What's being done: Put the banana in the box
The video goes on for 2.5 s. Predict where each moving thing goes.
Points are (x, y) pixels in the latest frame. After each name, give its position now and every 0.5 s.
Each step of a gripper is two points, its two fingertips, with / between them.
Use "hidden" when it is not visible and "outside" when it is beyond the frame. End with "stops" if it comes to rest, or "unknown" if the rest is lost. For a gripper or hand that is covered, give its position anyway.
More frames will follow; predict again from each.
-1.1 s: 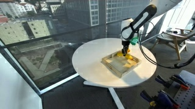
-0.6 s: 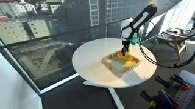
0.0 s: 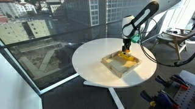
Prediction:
gripper: (129, 50)/(125, 54) (131, 48)/(127, 52) (136, 46)/(130, 50) (140, 44)/(133, 48) (143, 44)/(136, 48) (144, 44)/(137, 48)

